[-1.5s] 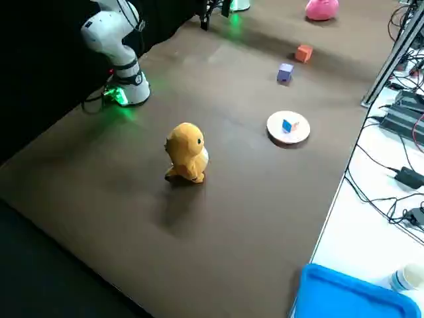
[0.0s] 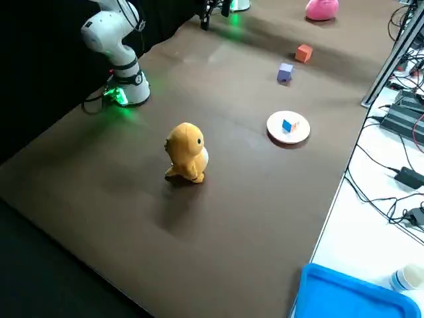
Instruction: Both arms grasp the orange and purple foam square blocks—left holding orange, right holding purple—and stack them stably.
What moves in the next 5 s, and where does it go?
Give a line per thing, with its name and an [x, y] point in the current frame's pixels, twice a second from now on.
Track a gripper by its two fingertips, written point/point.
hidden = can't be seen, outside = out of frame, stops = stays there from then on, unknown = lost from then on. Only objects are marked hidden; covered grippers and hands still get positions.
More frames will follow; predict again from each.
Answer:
left gripper: [205, 29]/[225, 16] [210, 27]/[229, 13] [215, 24]/[232, 11] [226, 23]/[241, 9] [256, 26]/[265, 11] [265, 23]/[276, 13] [269, 30]/[283, 27] [271, 39]/[290, 44] [274, 50]/[293, 55] [277, 60]/[295, 66] [280, 65]/[296, 71]
right gripper: outside outside outside outside [314, 10]/[331, 17] [304, 24]/[320, 31] [299, 35]/[315, 41] [296, 44]/[312, 49] [296, 47]/[311, 53] [297, 50]/[310, 56] [295, 53]/[308, 59]

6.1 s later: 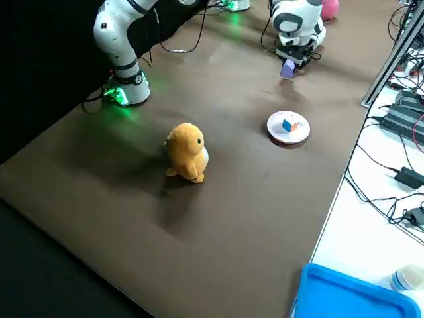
purple foam cube: [288, 69] [290, 57] [292, 45] [292, 49] [292, 53] stops
left gripper: [282, 65]/[295, 72] [285, 53]/[297, 59] [287, 41]/[299, 47] [287, 45]/[299, 50] [286, 49]/[299, 54] [286, 50]/[299, 55] [286, 51]/[299, 55] [286, 51]/[299, 56] [286, 51]/[301, 56] stops

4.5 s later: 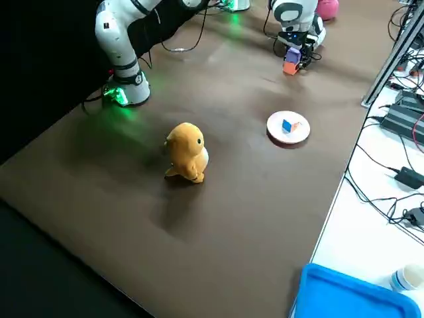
left gripper: [286, 52]/[302, 56] [285, 51]/[304, 56] [284, 50]/[305, 56] [284, 48]/[305, 54] [286, 47]/[307, 53] [288, 47]/[310, 52] [290, 46]/[312, 51] [293, 38]/[317, 40] [277, 37]/[301, 32] [252, 40]/[274, 28] [238, 41]/[259, 24]
right gripper: [285, 62]/[298, 68] [285, 62]/[298, 68] [286, 62]/[299, 68] [286, 62]/[299, 68] [286, 61]/[301, 68] [286, 59]/[303, 67] [287, 58]/[305, 67] [296, 51]/[313, 59] [308, 37]/[323, 46] [320, 20]/[334, 30] outside

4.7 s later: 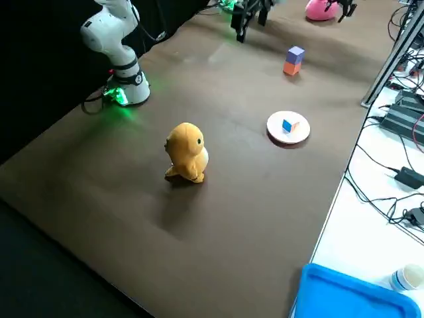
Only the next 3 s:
left gripper: [240, 42]/[262, 25] [237, 39]/[257, 23] [233, 37]/[252, 21] [229, 39]/[248, 24] [226, 42]/[245, 27] [224, 44]/[242, 29] [225, 43]/[242, 29]

